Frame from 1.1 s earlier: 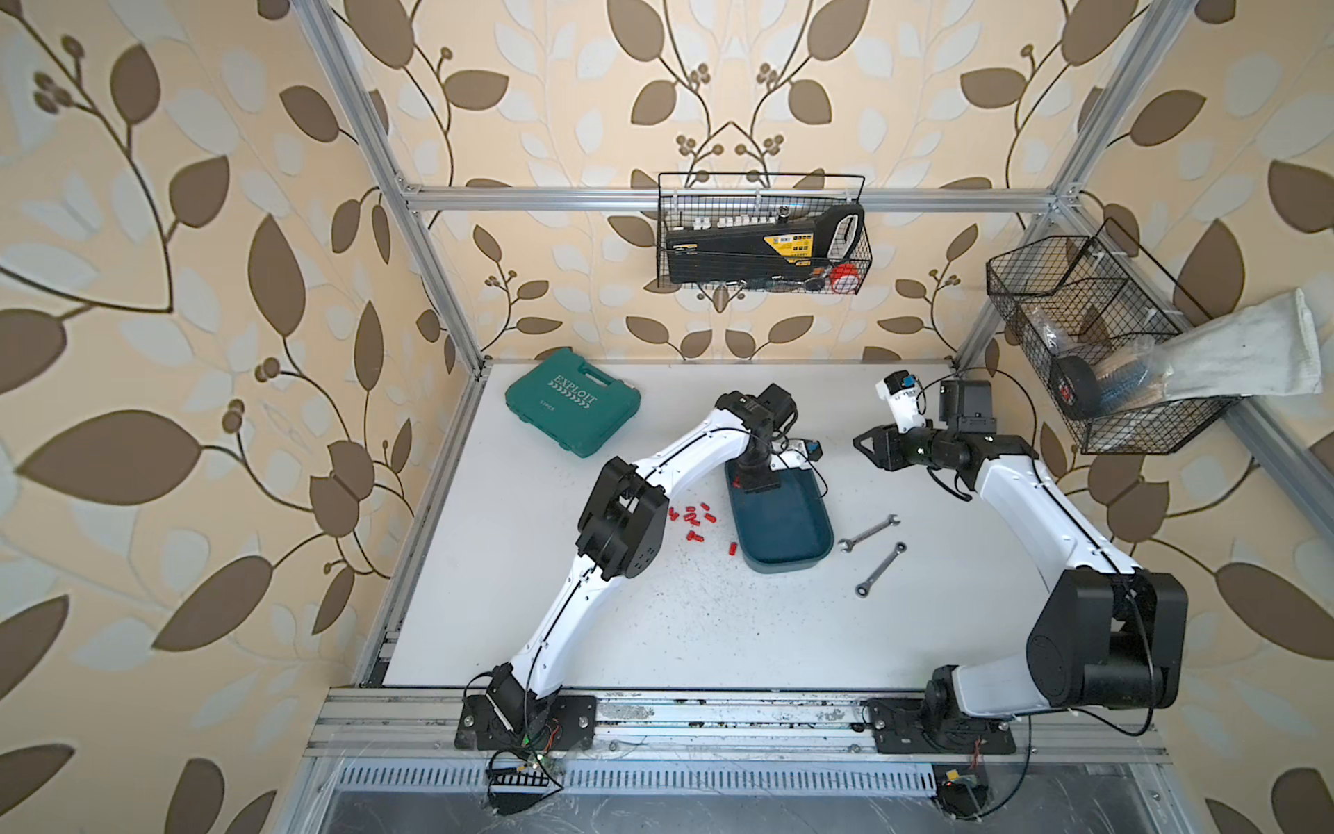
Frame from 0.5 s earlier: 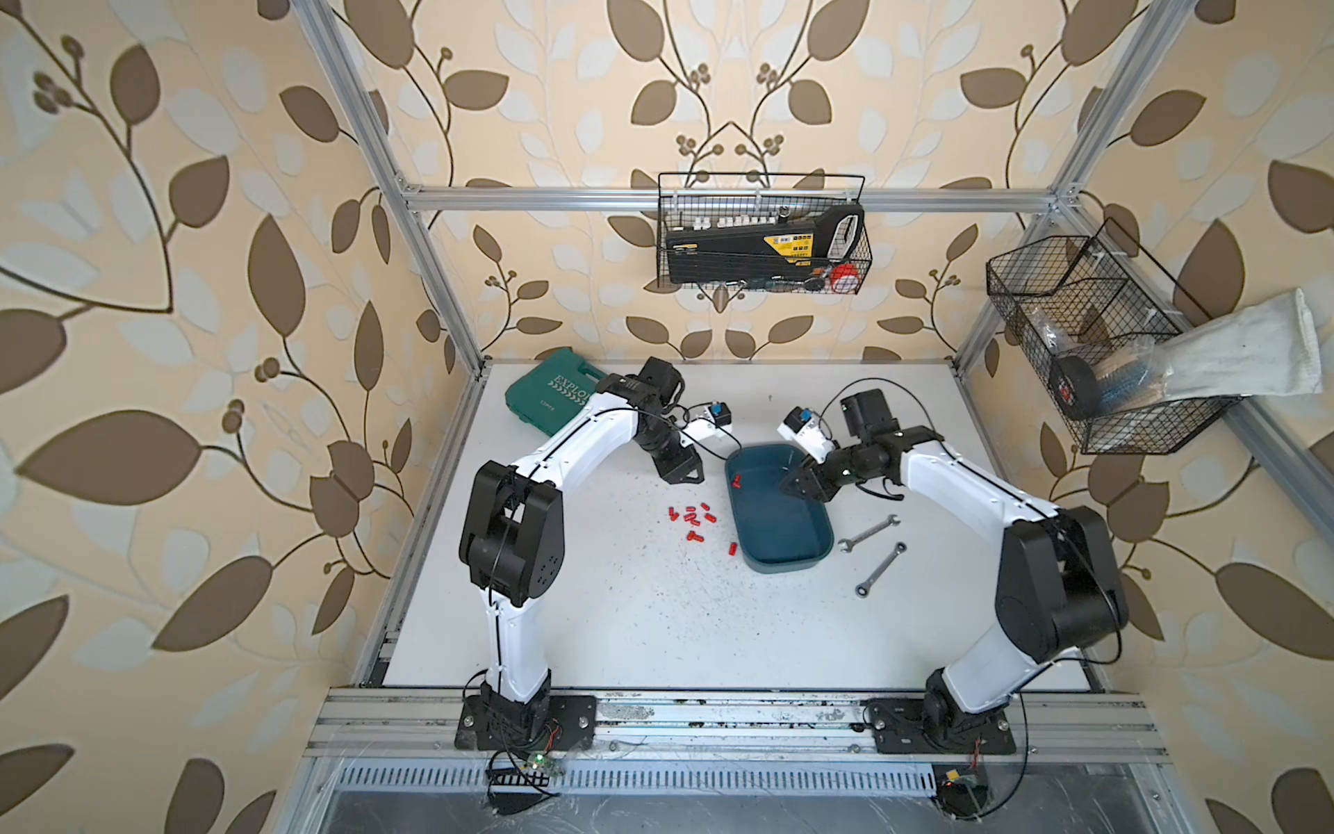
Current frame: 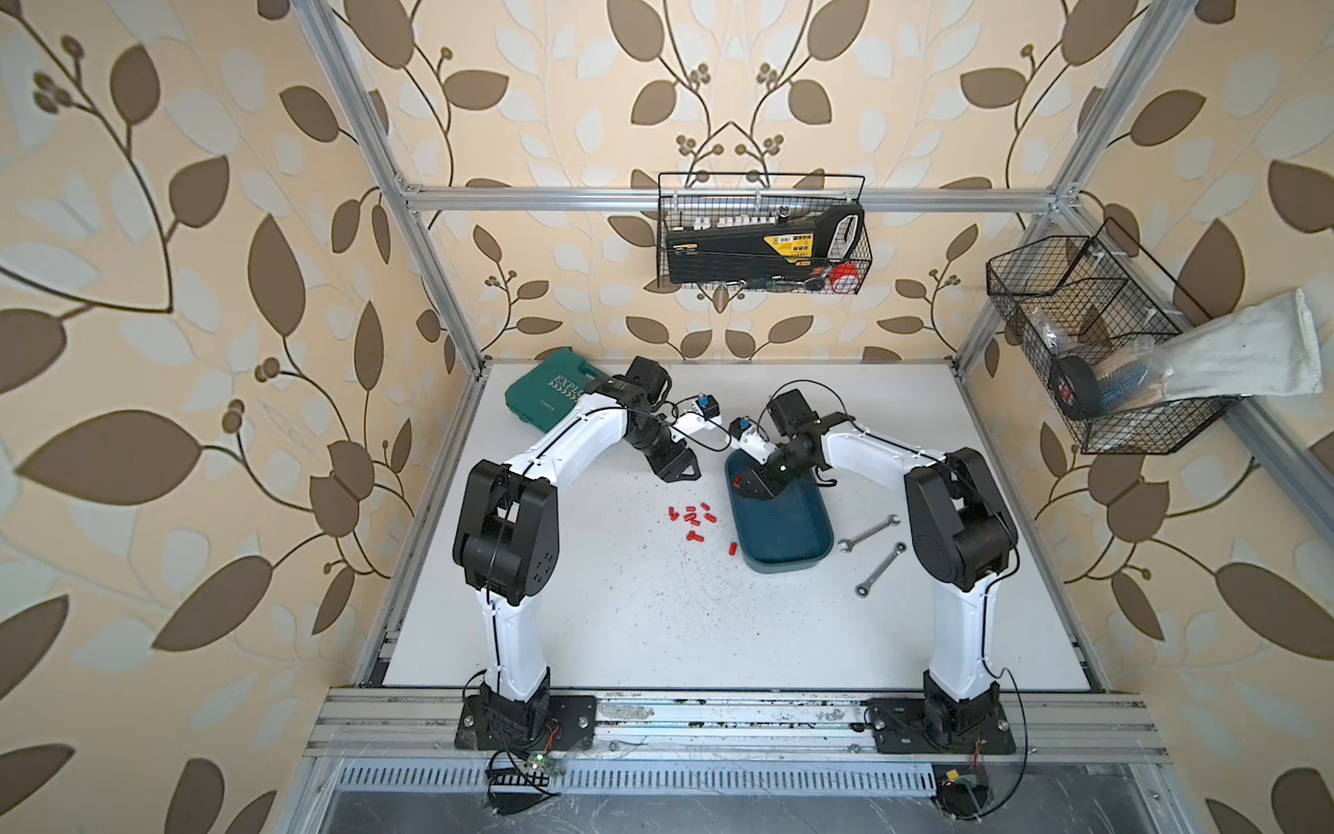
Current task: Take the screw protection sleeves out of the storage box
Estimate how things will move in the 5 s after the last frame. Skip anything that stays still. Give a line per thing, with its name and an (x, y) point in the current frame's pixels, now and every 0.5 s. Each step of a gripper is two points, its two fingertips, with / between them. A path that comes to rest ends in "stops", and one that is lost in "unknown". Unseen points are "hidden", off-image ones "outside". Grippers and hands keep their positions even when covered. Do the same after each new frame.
red screw protection sleeve: (738, 488) hidden hidden (742, 477) (712, 515) (690, 531) stops
robot's left gripper: (685, 456)/(697, 477) (683, 455)/(696, 475) (682, 450)/(696, 472) (667, 467)/(685, 498) (614, 465)/(640, 497) (594, 453)/(623, 481) (596, 455)/(625, 481) (610, 454)/(634, 480) (664, 472)/(675, 509) stops
robot's right gripper: (741, 493)/(752, 483) (735, 493)/(743, 484) (738, 487)/(739, 486) (753, 482)/(754, 480) (707, 519)/(707, 517) (693, 539)/(694, 537) (686, 528)/(690, 517) (718, 497)/(724, 480) (761, 486)/(764, 468) (742, 487)/(741, 468) (737, 485)/(736, 468)

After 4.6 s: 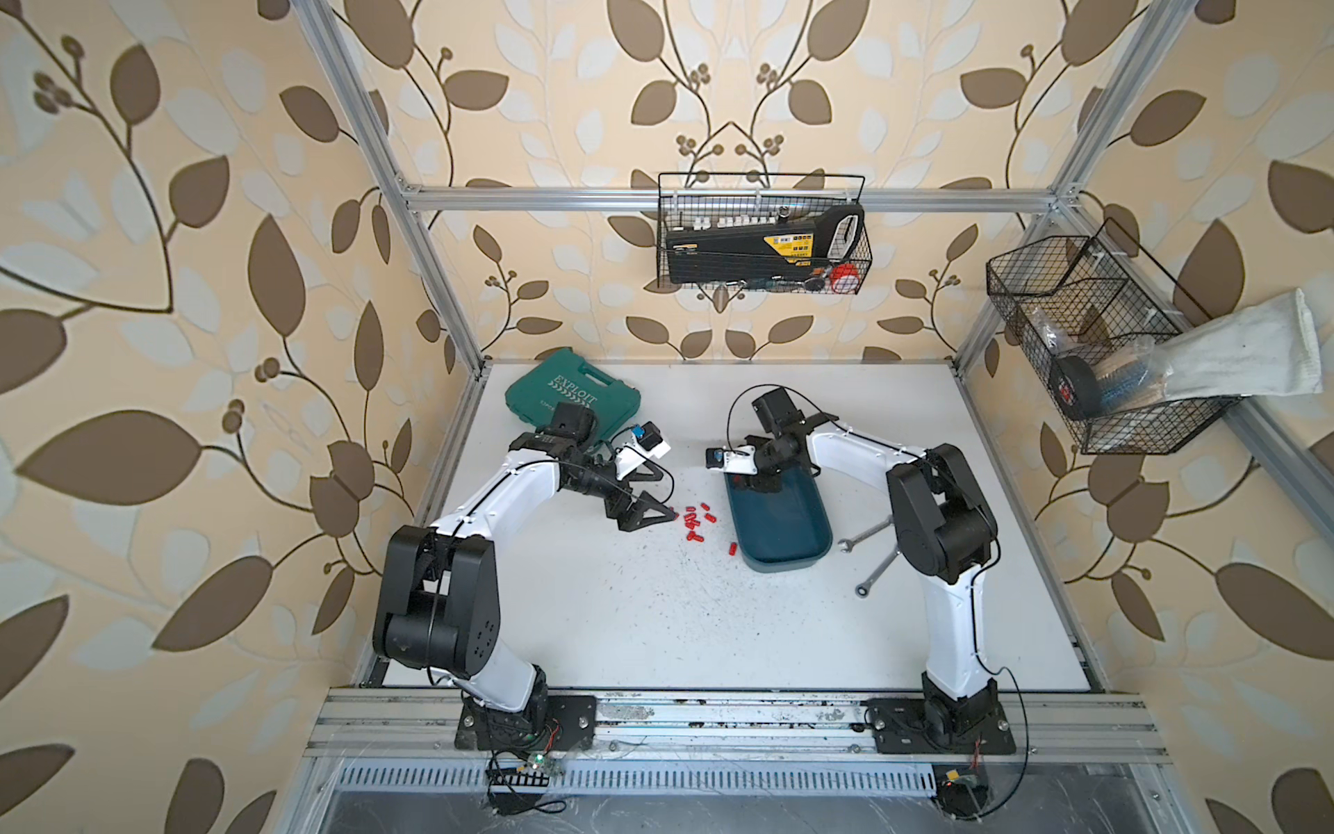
red screw protection sleeve: (738, 480) hidden hidden hidden (726, 499) (696, 535) stops
robot's left gripper: (662, 477)/(673, 516) (661, 479)/(672, 518) (659, 477)/(671, 518) (657, 475)/(669, 517) (624, 467)/(640, 506) (624, 462)/(639, 504) (624, 463)/(640, 506) (624, 464)/(640, 506) (625, 462)/(640, 504) (583, 458)/(617, 492) (513, 464)/(565, 472)
robot's right gripper: (738, 487)/(736, 468) (737, 484)/(735, 470) (738, 481)/(737, 480) (756, 479)/(756, 478) (718, 505)/(719, 504) (703, 535)/(703, 534) (701, 533)/(703, 522) (704, 516)/(706, 500) (765, 472)/(775, 448) (845, 471)/(886, 439) (862, 467)/(913, 451)

